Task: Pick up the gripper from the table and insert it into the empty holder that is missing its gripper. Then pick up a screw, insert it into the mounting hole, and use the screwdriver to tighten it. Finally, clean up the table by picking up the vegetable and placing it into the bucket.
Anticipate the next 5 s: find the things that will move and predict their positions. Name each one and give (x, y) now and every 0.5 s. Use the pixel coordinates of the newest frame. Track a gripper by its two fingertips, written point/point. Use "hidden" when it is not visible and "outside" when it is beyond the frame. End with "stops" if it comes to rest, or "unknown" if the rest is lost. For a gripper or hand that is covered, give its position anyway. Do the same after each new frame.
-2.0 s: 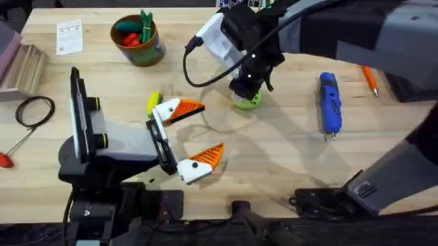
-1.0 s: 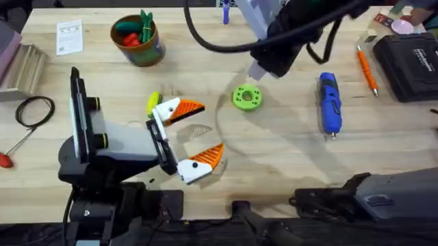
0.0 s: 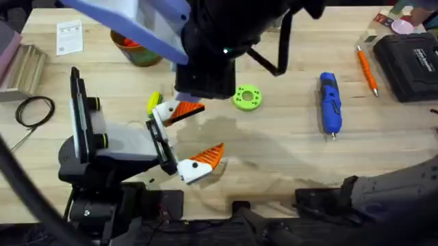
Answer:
robot's right gripper: (180, 85)/(180, 85) (174, 93)/(174, 93) (171, 96)/(171, 96) (173, 97)/(173, 97) (171, 101)/(171, 101) (171, 102)/(171, 102) (172, 104)/(172, 104) (172, 104)/(172, 104) (172, 105)/(172, 105) (170, 105)/(170, 105) (169, 107)/(169, 107)

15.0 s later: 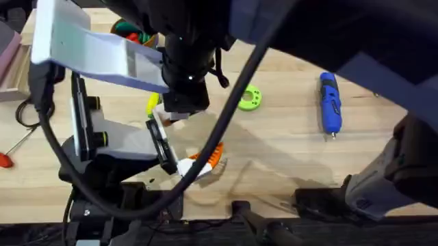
small black screw: hidden hidden hidden (171, 109) (171, 109) (171, 109) (171, 109) (179, 127) stops
robot's left gripper: (206, 110)/(224, 144) (206, 110)/(224, 144) (206, 110)/(224, 144) (206, 110)/(224, 144) (206, 110)/(224, 144) (206, 110)/(224, 144) (206, 110)/(224, 144) (215, 126)/(215, 126) stops
robot's right gripper: (175, 108)/(175, 108) (175, 109)/(175, 108) (180, 122)/(176, 85) (181, 84)/(190, 45) (241, 53)/(269, 31) (286, 44)/(317, 38) (286, 42)/(318, 41) (287, 44)/(318, 43) (299, 42)/(330, 45) (316, 62)/(345, 69) (323, 75)/(356, 81)

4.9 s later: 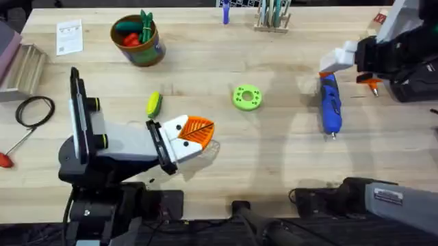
blue electric screwdriver: (331, 105) (331, 105) (331, 105) (331, 105) (331, 105) (331, 102) (333, 86) (332, 25) (290, 8) (256, 3) (223, 12)
robot's right gripper: (324, 73)/(357, 79) (326, 79)/(360, 83) (318, 87)/(348, 91) (315, 91)/(344, 95) (315, 94)/(344, 97) (330, 95)/(330, 95) (332, 83)/(332, 83) outside outside outside outside

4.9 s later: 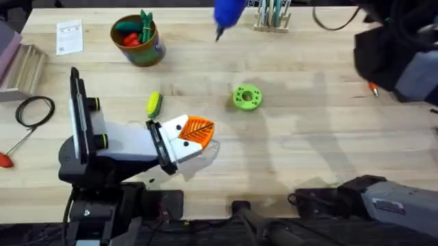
blue electric screwdriver: (231, 5) (188, 38) (159, 52) (151, 55) (149, 56) (153, 56) (155, 57) (157, 57) (157, 61) (157, 64) (157, 66)
robot's right gripper: outside outside (131, 51)/(131, 51) (135, 61)/(135, 61) (132, 65)/(132, 65) (136, 59)/(136, 59) (138, 62)/(138, 62) (140, 61)/(140, 61) (142, 65)/(142, 65) (141, 69)/(141, 69) (141, 69)/(141, 69)

